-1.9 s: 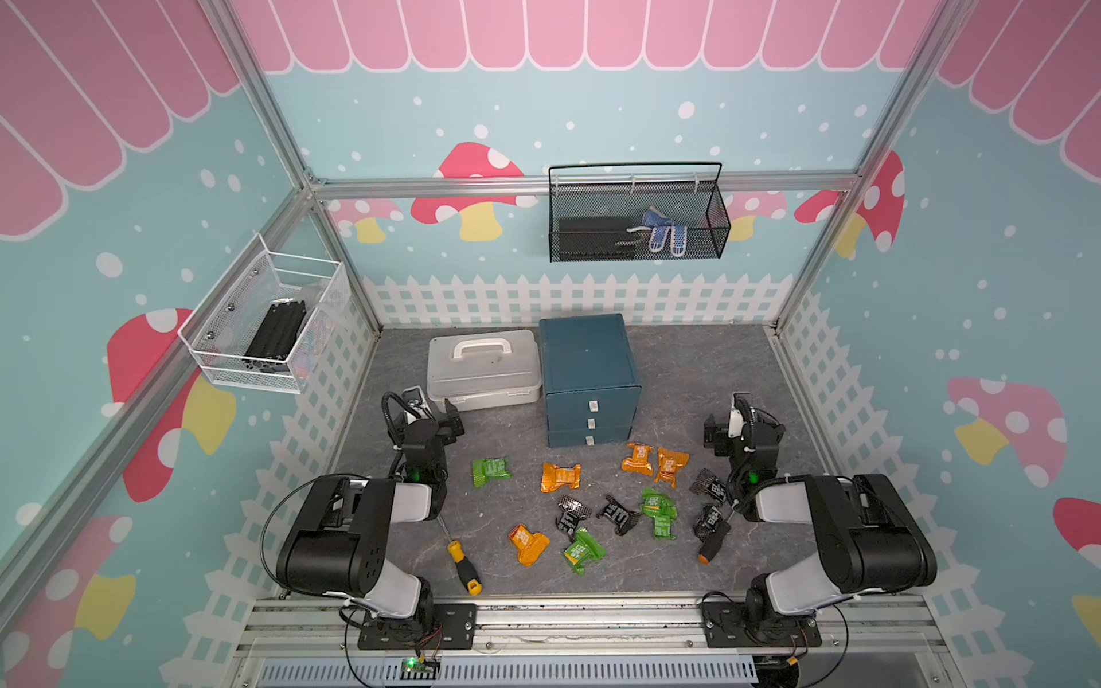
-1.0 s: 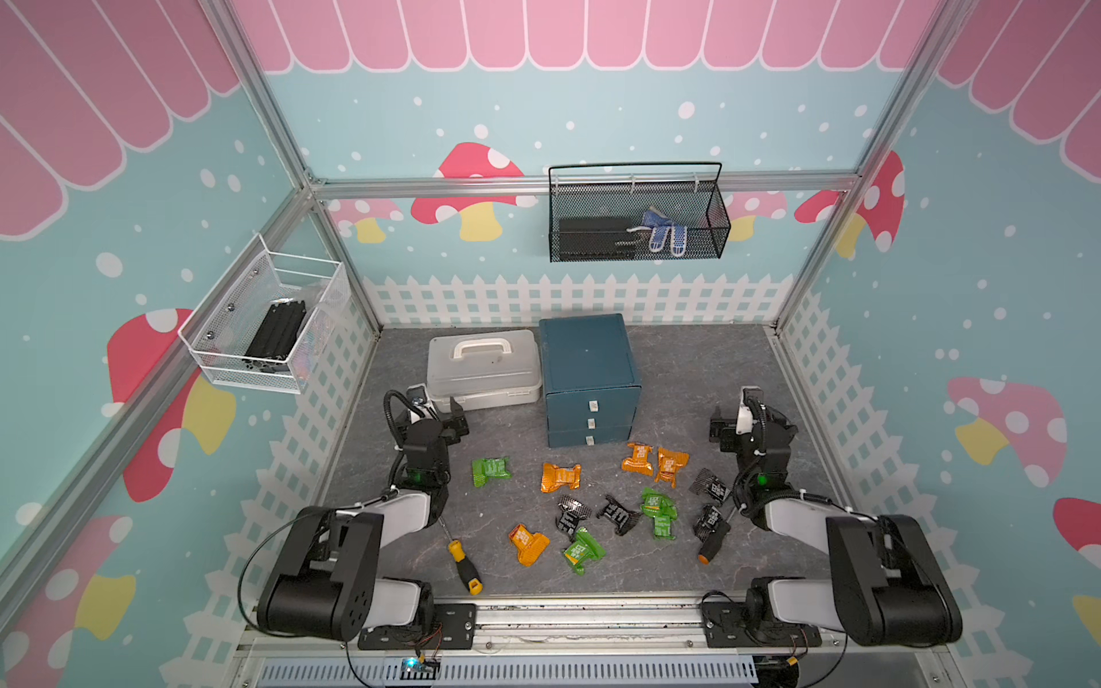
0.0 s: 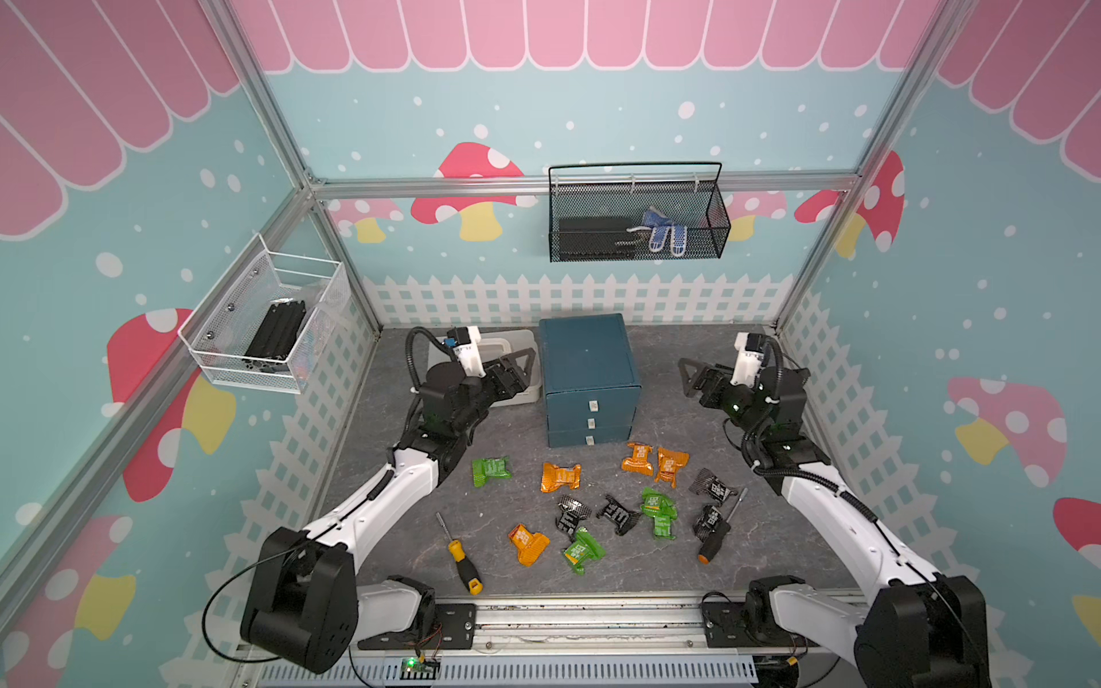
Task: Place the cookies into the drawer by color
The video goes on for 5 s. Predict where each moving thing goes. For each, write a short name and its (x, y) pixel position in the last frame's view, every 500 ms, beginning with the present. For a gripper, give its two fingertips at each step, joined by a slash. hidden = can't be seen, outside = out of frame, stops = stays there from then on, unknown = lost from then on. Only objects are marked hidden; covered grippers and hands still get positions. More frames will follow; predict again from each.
teal drawer cabinet: (590, 378) (590, 378) (587, 369) (584, 358) stops
left gripper: (526, 382)/(532, 351) (549, 375)/(545, 349) (550, 357)/(545, 331) (549, 344)/(545, 318) (546, 353)/(542, 326) (550, 399)/(541, 376) (574, 399)/(572, 377) (581, 389)/(582, 371) (580, 382)/(582, 370) (577, 412)/(580, 398) (579, 431)/(581, 417)
right gripper: (686, 392)/(681, 361) (640, 378)/(638, 353) (625, 366)/(625, 343) (616, 353)/(616, 329) stops

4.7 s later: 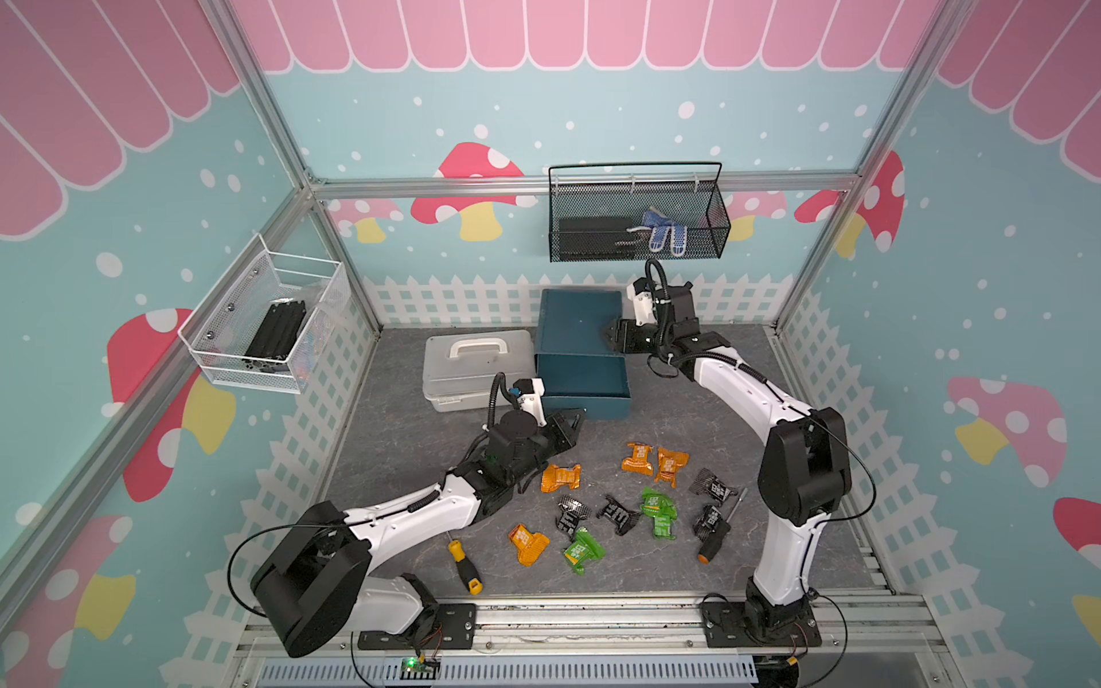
orange cookie packet: (638, 459) (638, 459) (638, 459) (638, 459) (638, 459) (638, 459) (638, 459) (640, 459) (642, 458) (650, 428) (623, 377)
left gripper: (576, 427)/(580, 413) (581, 435)/(583, 421) (580, 447)/(577, 428) (578, 461)/(581, 437) (542, 480)/(545, 452) (563, 490)/(566, 464) (565, 491)/(569, 466) (565, 492)/(568, 465) (563, 492)/(566, 464) (555, 489)/(560, 460) (550, 495)/(552, 467)
right gripper: (611, 347)/(611, 322) (612, 349)/(612, 323) (612, 351)/(612, 325) (612, 354)/(612, 329) (628, 380)/(628, 356) (650, 456)/(650, 432) (635, 460)/(635, 438) (630, 460)/(631, 442) (631, 459)/(633, 445) (649, 435)/(649, 418) (623, 386)/(622, 367)

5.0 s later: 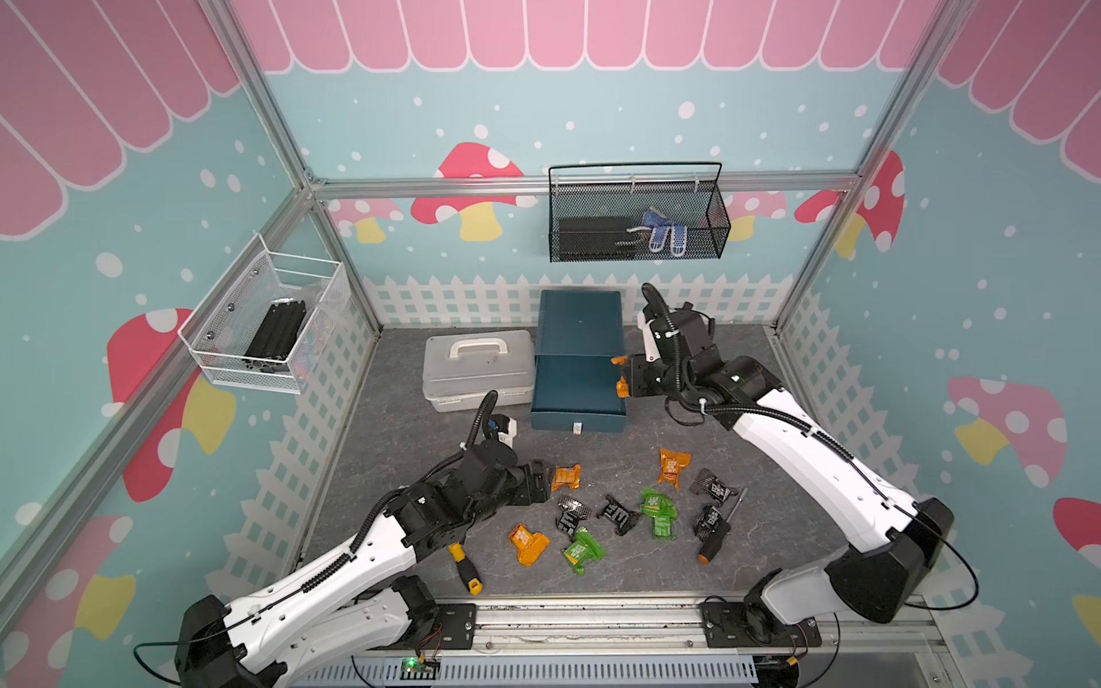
orange cookie packet: (624, 377) (600, 387) (599, 392) stops
orange cookie packet: (528, 544) (528, 544) hidden hidden (528, 545) (526, 547) (520, 550) (509, 557) (511, 551) (516, 536) (518, 533)
left gripper: (549, 494)/(550, 466) (566, 513)/(568, 485) (556, 541)/(561, 516) (554, 559)/(561, 535) (550, 557)/(557, 535) (540, 550)/(550, 533) (530, 552)/(542, 540) (515, 557)/(532, 549) (515, 553)/(533, 545) (520, 541)/(541, 534) (514, 536)/(537, 527)
right gripper: (624, 385)/(624, 366) (595, 394)/(594, 377) (592, 397)/(591, 381) (588, 399)/(588, 384) (590, 402)/(588, 385) (592, 401)/(588, 377) (602, 408)/(599, 380) (610, 412)/(605, 385) (623, 424)/(618, 396) (633, 439)/(630, 411) (643, 448)/(639, 420)

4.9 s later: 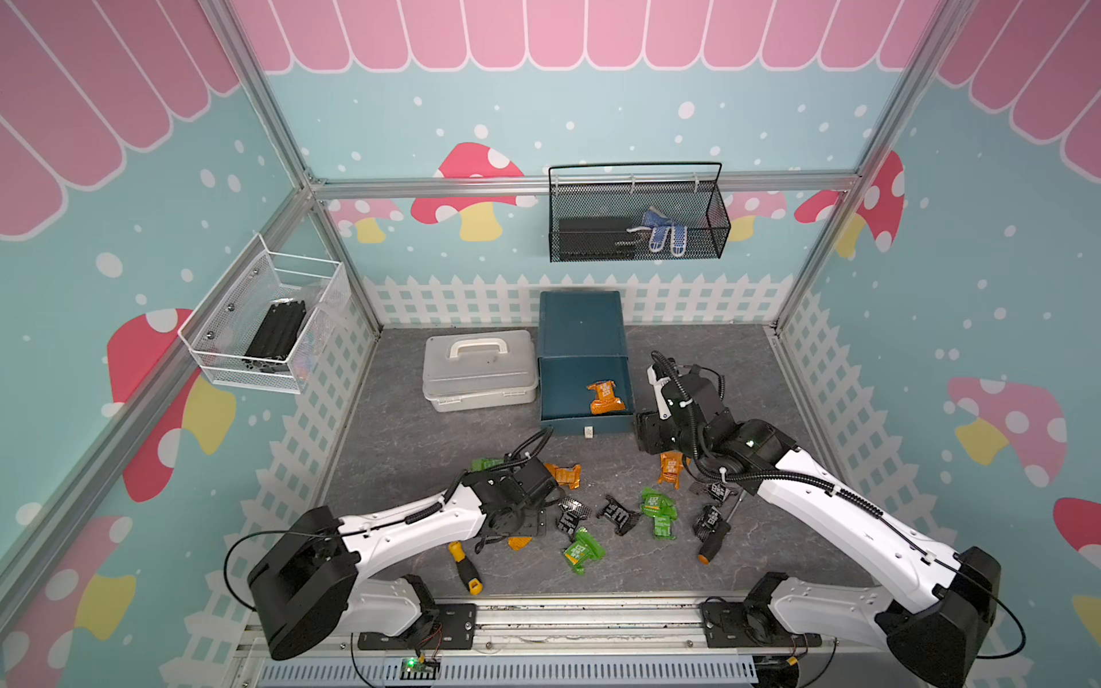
orange cookie packet: (518, 533) (521, 533) (523, 531) (524, 530) (514, 512) (507, 480) hidden (561, 399) stops
left gripper: (514, 537)/(537, 528) (513, 535)/(538, 523) (513, 531)/(539, 519) (516, 530)/(541, 518) (509, 512)/(533, 498) (517, 464)/(540, 444) (542, 419)/(565, 399) (554, 402)/(577, 390) (557, 401)/(580, 392) (557, 402)/(581, 395) (554, 406)/(589, 397)
right gripper: (640, 445)/(636, 418) (654, 458)/(649, 430) (663, 465)/(653, 433) (667, 467)/(655, 433) (666, 470)/(654, 436) (666, 470)/(655, 438) (669, 463)/(662, 435) (664, 463)/(659, 438) (664, 465)/(663, 441) (662, 469)/(662, 445) (659, 474)/(659, 452)

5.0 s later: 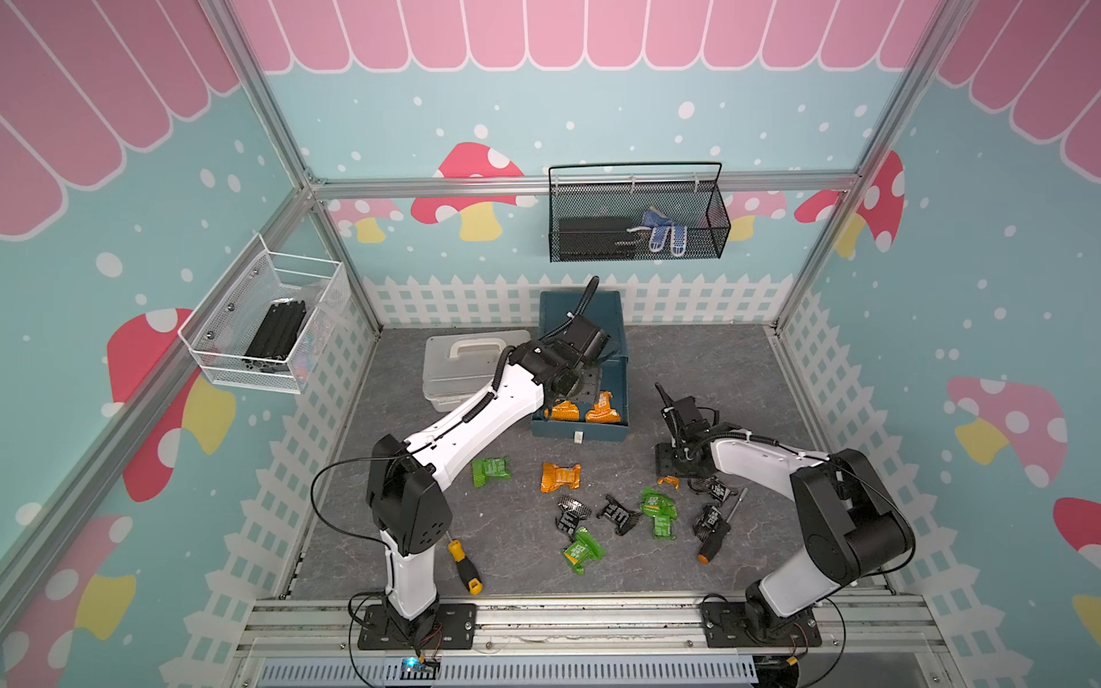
orange cookie packet: (671, 468) (674, 471) (675, 463) (669, 427) (618, 385) (576, 390) (580, 396) stops
left gripper: (554, 406)/(590, 397) (544, 409)/(581, 406) (520, 448)/(548, 442) (507, 483)/(531, 475) (514, 501)/(538, 492) (532, 499)/(552, 488) (549, 502)/(566, 487) (556, 496)/(575, 484) (554, 484)/(576, 480) (550, 478)/(571, 475) (548, 474)/(567, 472)
right gripper: (659, 475)/(659, 452) (662, 478)/(664, 459) (665, 472)/(666, 455) (665, 441)/(665, 424) (618, 404)/(618, 387) (575, 402)/(575, 387) (576, 406)/(575, 389) (581, 410)/(577, 385) (591, 411)/(588, 385) (600, 417)/(596, 390) (611, 422)/(606, 394)

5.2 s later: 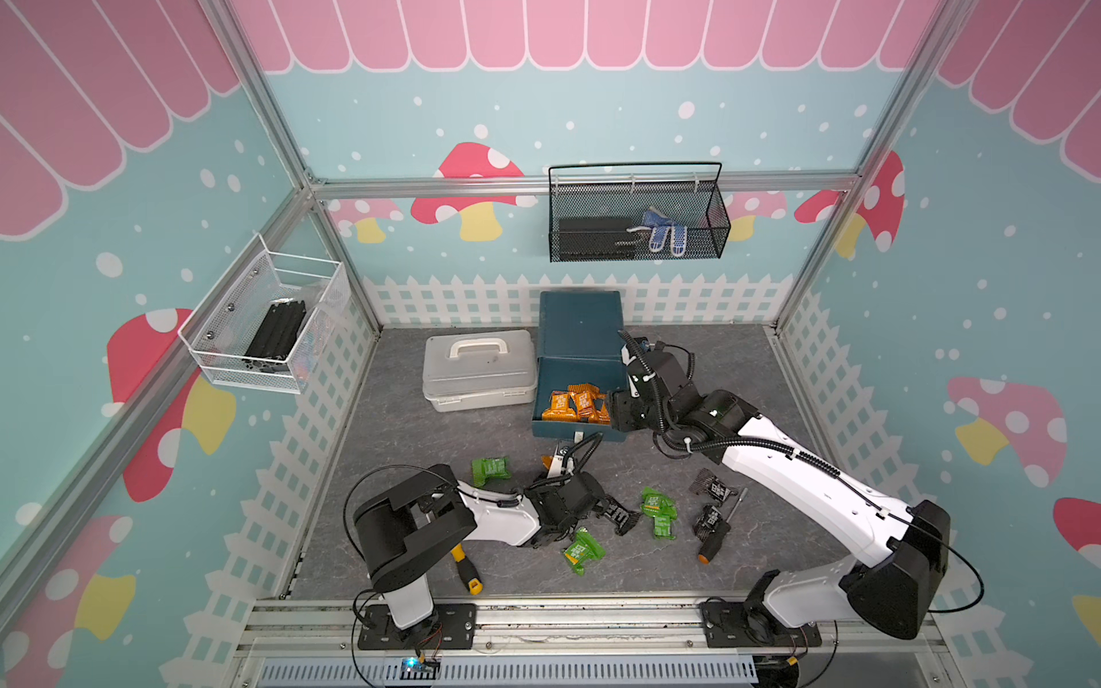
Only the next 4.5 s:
orange cookie packet: (557, 470) (533, 480) hidden hidden hidden hidden hidden hidden hidden (564, 396)
left gripper: (547, 473)/(566, 471) (525, 485)/(542, 482) (521, 483)/(538, 479) (530, 469)/(548, 463) (554, 432)/(573, 425) (575, 397)/(594, 391) (569, 397)/(589, 392) (562, 388)/(581, 382) (554, 371)/(571, 363) (547, 353)/(560, 339)
right gripper: (616, 423)/(611, 396) (626, 437)/(621, 408) (637, 451)/(627, 421) (643, 467)/(627, 438) (650, 481)/(628, 451) (652, 487)/(625, 456) (650, 489)/(622, 458) (642, 490)/(615, 461) (631, 490)/(604, 464) (618, 487)/(592, 463)

